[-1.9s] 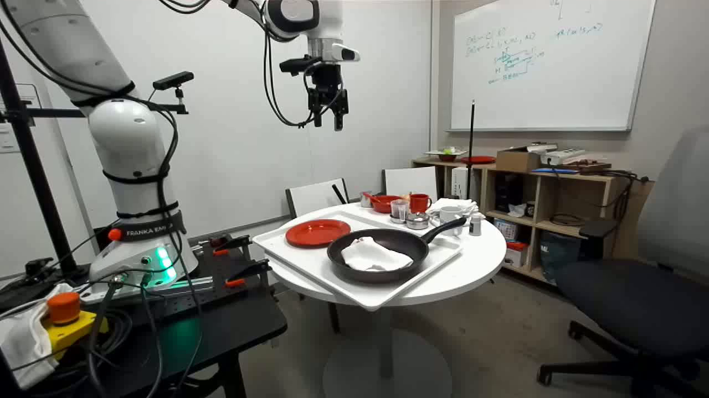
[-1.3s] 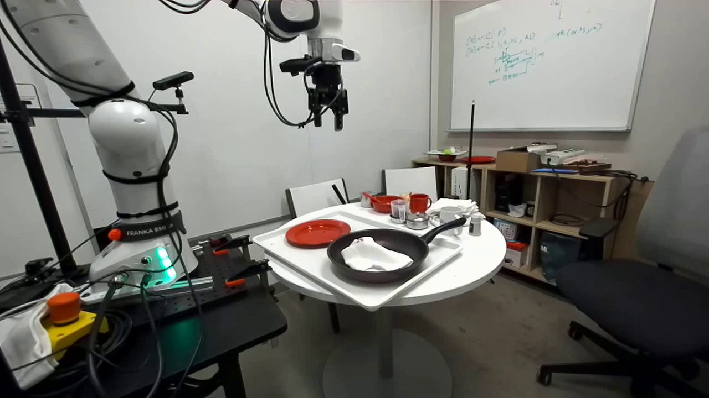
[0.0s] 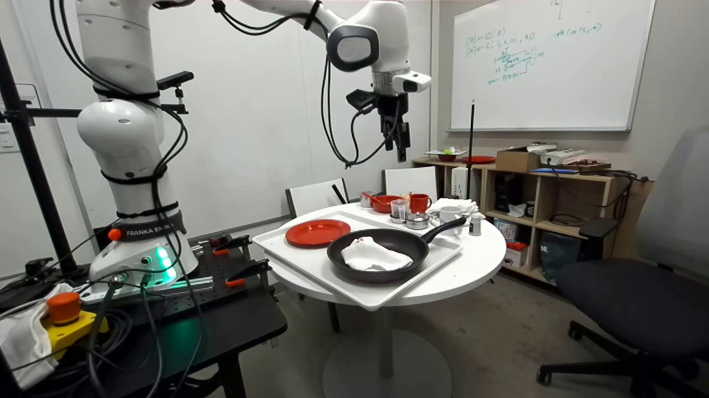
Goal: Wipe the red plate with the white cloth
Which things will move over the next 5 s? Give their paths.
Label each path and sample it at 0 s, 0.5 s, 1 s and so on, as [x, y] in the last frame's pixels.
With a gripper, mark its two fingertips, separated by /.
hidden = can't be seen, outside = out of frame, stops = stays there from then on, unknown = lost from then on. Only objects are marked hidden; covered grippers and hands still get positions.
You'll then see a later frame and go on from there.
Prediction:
gripper: [402, 162]/[390, 152] [415, 196]/[407, 184] [401, 222]/[394, 211] [390, 237]/[381, 228] [389, 239]/[380, 230] [389, 239]/[380, 230] [389, 241]/[379, 231] [388, 240]/[381, 230] [383, 247]/[381, 236] [375, 250]/[375, 238] [374, 252]/[376, 241]

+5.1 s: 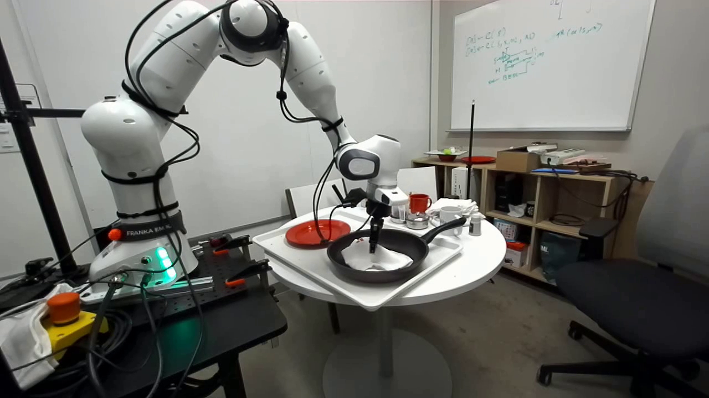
white cloth: [374, 256] [376, 256] [378, 256] [381, 248] [371, 220] [353, 206] [333, 208] [319, 214] stops
gripper: [373, 254]/[376, 242] [372, 263]/[375, 253] [374, 261]/[374, 258] [379, 247]/[379, 245] [370, 216]/[369, 215] [350, 201]/[348, 201] [331, 206]/[327, 206] [319, 215]/[315, 216] stops

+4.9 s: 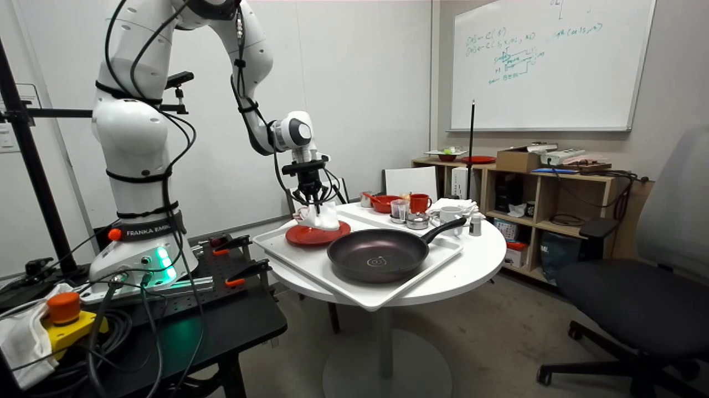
white cloth: [317, 218] [310, 222] [304, 226] [300, 228] [296, 227] [301, 228] [305, 230] [311, 230] [322, 227] [332, 224] [333, 224]
gripper: [318, 216]/[314, 216] [310, 216]/[306, 216] [304, 223]/[300, 223] [300, 227]/[296, 227] [295, 227]/[292, 226] [299, 228]/[296, 227] [304, 236]/[300, 235] [308, 235]/[304, 234] [315, 230]/[311, 230] [333, 223]/[329, 223] [334, 223]/[331, 223]

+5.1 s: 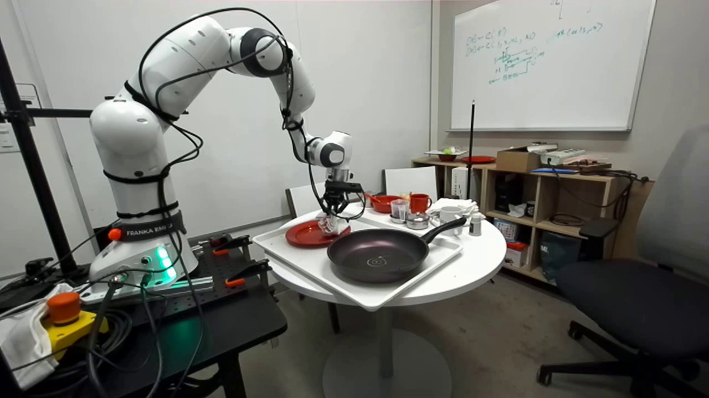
white cloth: [332, 224] [322, 229] [321, 228] [309, 228] [298, 229] [299, 231] [309, 231] [317, 230] [323, 232] [322, 235] [313, 235]
gripper: [333, 223]/[329, 223] [323, 229]/[320, 229] [321, 229]/[317, 229] [310, 231]/[307, 230] [297, 233]/[294, 232] [295, 234]/[291, 233] [307, 233]/[304, 232] [319, 229]/[316, 229] [326, 228]/[322, 228] [330, 235]/[326, 235] [314, 238]/[310, 238]

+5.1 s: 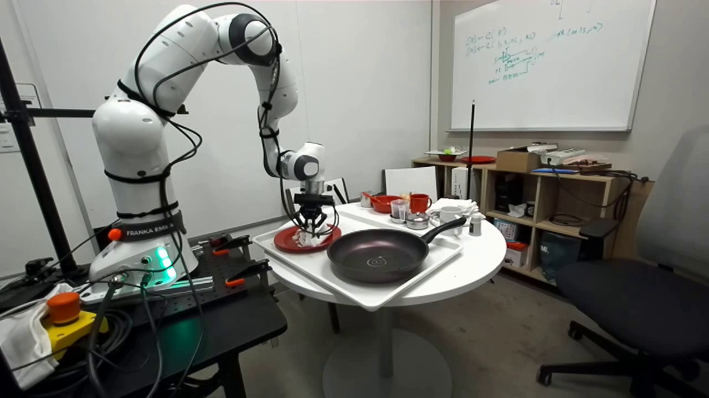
white cloth: [311, 235] [297, 237] [284, 235] [290, 228] [296, 220] [309, 220] [316, 233] [313, 235] [306, 233] [300, 232] [291, 232]
gripper: [312, 238]/[308, 237] [297, 237]/[293, 237] [283, 236]/[279, 236] [278, 232]/[274, 231] [292, 219]/[288, 219] [312, 216]/[308, 217] [318, 231]/[314, 232] [314, 236]/[310, 237] [307, 234]/[303, 234] [300, 234]/[296, 234] [290, 235]/[287, 235]

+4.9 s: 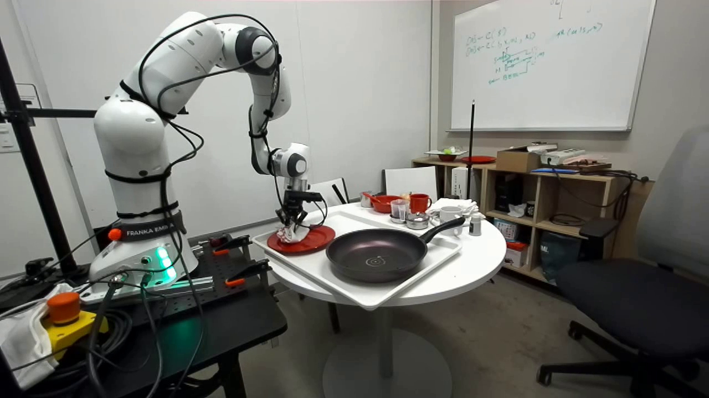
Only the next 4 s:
white cloth: [292, 232] [284, 228] [286, 214] [315, 198] [341, 198] [350, 200] [352, 207] [348, 224] [348, 225]
gripper: [291, 235]/[288, 235] [283, 231]/[280, 231] [285, 215]/[282, 216] [313, 197]/[309, 198] [339, 195]/[336, 196] [347, 199]/[344, 200] [351, 205]/[347, 206] [353, 207]/[343, 209] [356, 204]/[336, 207]

